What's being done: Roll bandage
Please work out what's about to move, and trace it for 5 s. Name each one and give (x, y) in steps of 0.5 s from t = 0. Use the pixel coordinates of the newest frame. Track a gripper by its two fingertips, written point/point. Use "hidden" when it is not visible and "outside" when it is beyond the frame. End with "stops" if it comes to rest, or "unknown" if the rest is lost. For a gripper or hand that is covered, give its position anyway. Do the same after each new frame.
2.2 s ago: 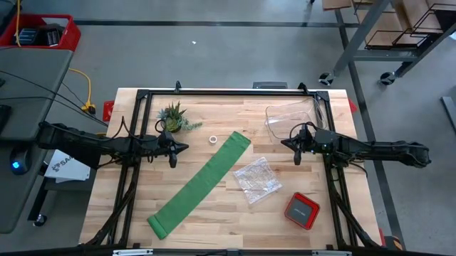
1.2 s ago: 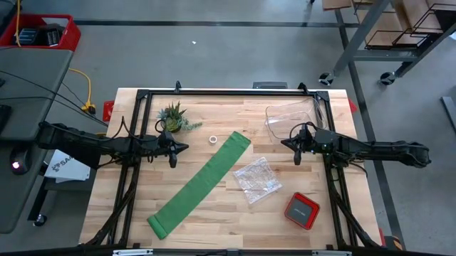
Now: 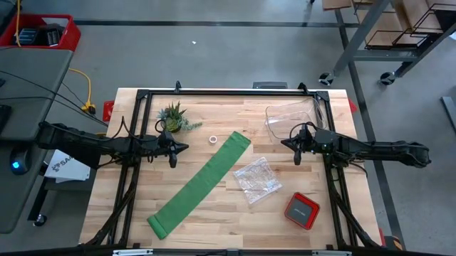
robot's left gripper: (188, 147)/(188, 147) (188, 146)/(188, 147) (188, 147)/(188, 147) (188, 147)/(188, 147) (188, 147)/(188, 147) (188, 146)/(189, 146) (189, 148)/(189, 148) (200, 137)/(200, 137) (190, 102)/(190, 102) (197, 128)/(197, 128) (177, 201)/(177, 201)
robot's right gripper: (281, 142)/(281, 142) (281, 142)/(281, 142) (281, 142)/(281, 142) (281, 142)/(281, 142) (281, 142)/(281, 142) (281, 142)/(281, 142) (281, 142)/(281, 142) (281, 142)/(281, 142) (281, 141)/(281, 141) (285, 122)/(285, 122) (271, 136)/(271, 136)

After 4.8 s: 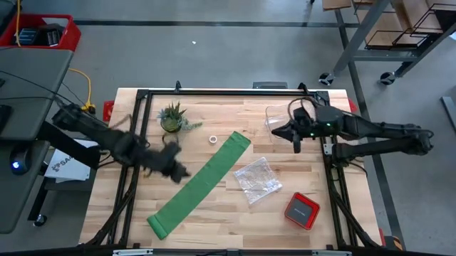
green elastic bandage: (199, 184) (199, 184) (199, 184) (201, 182) (206, 178) (209, 176) (209, 176) (209, 175) (213, 172) (217, 169) (219, 167)
robot's left gripper: (189, 177)/(189, 177) (158, 225)/(158, 225) (145, 231)/(145, 231) (152, 233)/(152, 233) (185, 200)/(185, 200) (183, 192)/(183, 192) (161, 224)/(161, 224) (167, 216)/(167, 216) (201, 169)/(201, 169) (191, 169)/(191, 169) (202, 175)/(202, 175)
robot's right gripper: (272, 132)/(272, 132) (271, 140)/(271, 140) (271, 138)/(271, 138) (270, 136)/(270, 136) (269, 134)/(269, 134) (269, 134)/(269, 134) (269, 132)/(269, 132) (269, 132)/(269, 132) (269, 132)/(269, 132) (263, 141)/(263, 141) (252, 151)/(252, 151)

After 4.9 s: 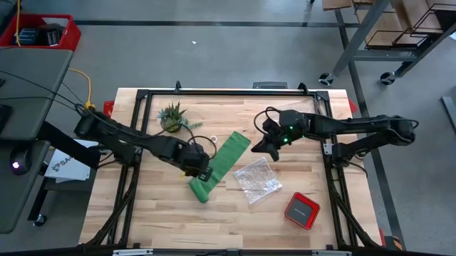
green elastic bandage: (219, 167) (219, 167) (219, 167) (219, 167) (217, 168) (215, 170) (214, 171) (214, 171) (213, 172) (212, 173) (209, 175)
robot's left gripper: (199, 173)/(199, 173) (208, 179)/(208, 179) (204, 176)/(204, 176) (207, 176)/(207, 176) (204, 186)/(204, 186) (187, 199)/(187, 199) (178, 202)/(178, 202) (199, 178)/(199, 178) (190, 192)/(190, 192) (181, 199)/(181, 199) (169, 214)/(169, 214)
robot's right gripper: (252, 150)/(252, 150) (241, 153)/(241, 153) (229, 150)/(229, 150) stops

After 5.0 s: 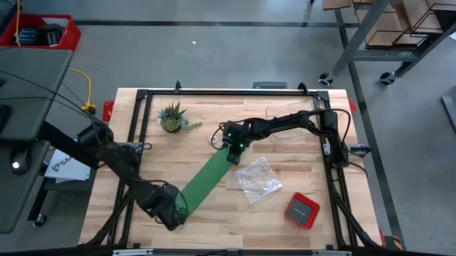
green elastic bandage: (209, 175) (209, 176) (209, 176) (209, 176) (210, 174) (211, 173) (210, 174) (212, 173) (215, 171) stops
robot's left gripper: (169, 214)/(169, 214) (177, 204)/(177, 204) (178, 199)/(178, 199) (179, 198)/(179, 198) (179, 200)/(179, 200) (177, 205)/(177, 205) (175, 209)/(175, 209) (171, 219)/(171, 219) (179, 209)/(179, 209) (198, 181)/(198, 181) (196, 162)/(196, 162)
robot's right gripper: (232, 153)/(232, 153) (231, 153)/(231, 153) (221, 162)/(221, 162) (214, 175)/(214, 175) (221, 169)/(221, 169) (222, 165)/(222, 165) (219, 164)/(219, 164) (224, 148)/(224, 148) (226, 141)/(226, 141) (227, 131)/(227, 131) (234, 139)/(234, 139)

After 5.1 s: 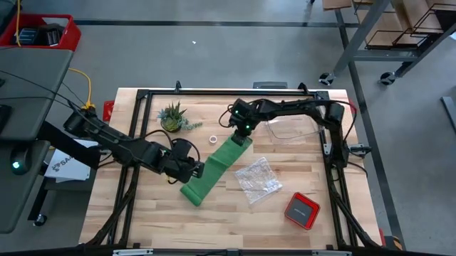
green elastic bandage: (216, 170) (218, 168) (220, 164) (221, 163) (225, 161) (226, 160) (227, 159) (227, 159) (230, 157) stops
robot's left gripper: (196, 163)/(196, 163) (197, 163)/(197, 163) (194, 175)/(194, 175) (185, 203)/(185, 203) (194, 192)/(194, 192) (214, 155)/(214, 155) (198, 183)/(198, 183) (197, 194)/(197, 194) (212, 177)/(212, 177) (222, 155)/(222, 155) (202, 182)/(202, 182)
robot's right gripper: (235, 140)/(235, 140) (242, 135)/(242, 135) (243, 128)/(243, 128) (242, 128)/(242, 128) (242, 128)/(242, 128) (243, 127)/(243, 127) stops

